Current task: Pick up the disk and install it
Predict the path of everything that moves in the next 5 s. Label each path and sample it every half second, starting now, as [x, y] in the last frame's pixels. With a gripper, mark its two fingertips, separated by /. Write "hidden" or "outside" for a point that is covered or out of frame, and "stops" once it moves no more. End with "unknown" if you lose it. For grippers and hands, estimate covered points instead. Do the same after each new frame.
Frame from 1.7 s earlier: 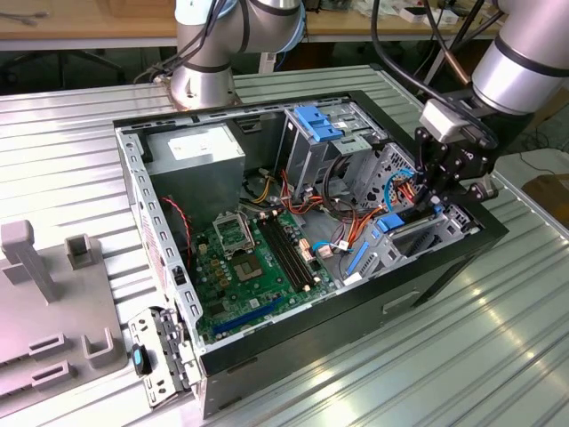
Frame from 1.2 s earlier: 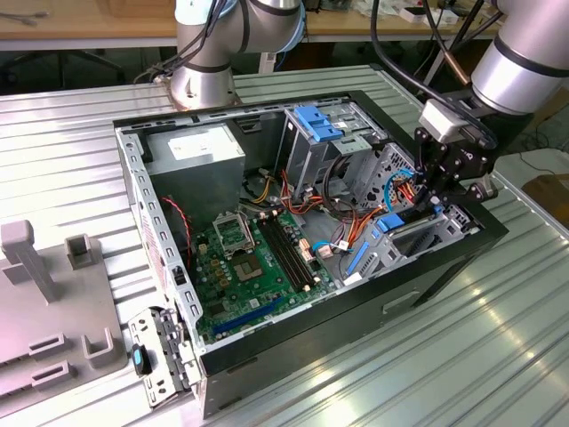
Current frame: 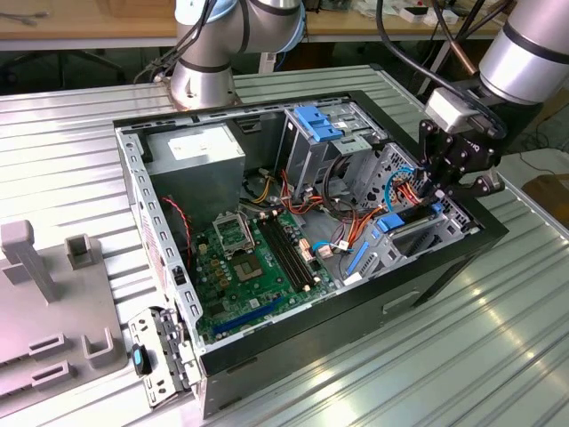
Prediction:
gripper: [426, 192]/[432, 200] [429, 196]/[429, 196] [429, 196]/[429, 196] [427, 199]/[428, 199] [436, 187]/[436, 187] [446, 186]/[447, 187] [449, 183]/[450, 184] [449, 178]/[449, 178] [440, 169]/[440, 169] [434, 163]/[435, 164] [418, 160]/[432, 170]

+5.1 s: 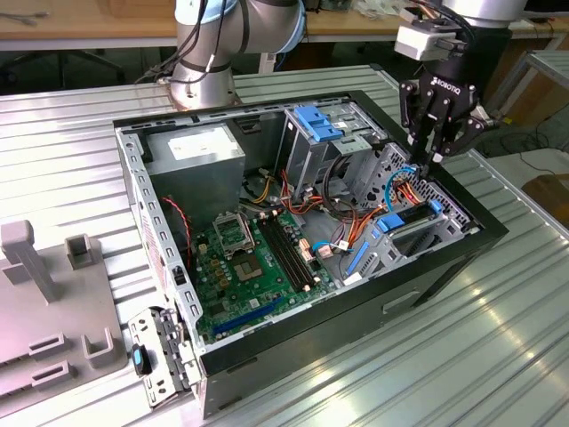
gripper: [418, 160]/[432, 170] [417, 167]/[427, 174] [420, 172]/[423, 175] [422, 176]/[426, 178] [424, 181]/[428, 184] [426, 190]/[430, 193] [423, 192]/[427, 195] [422, 193]/[425, 196] [420, 195]/[423, 198] stops

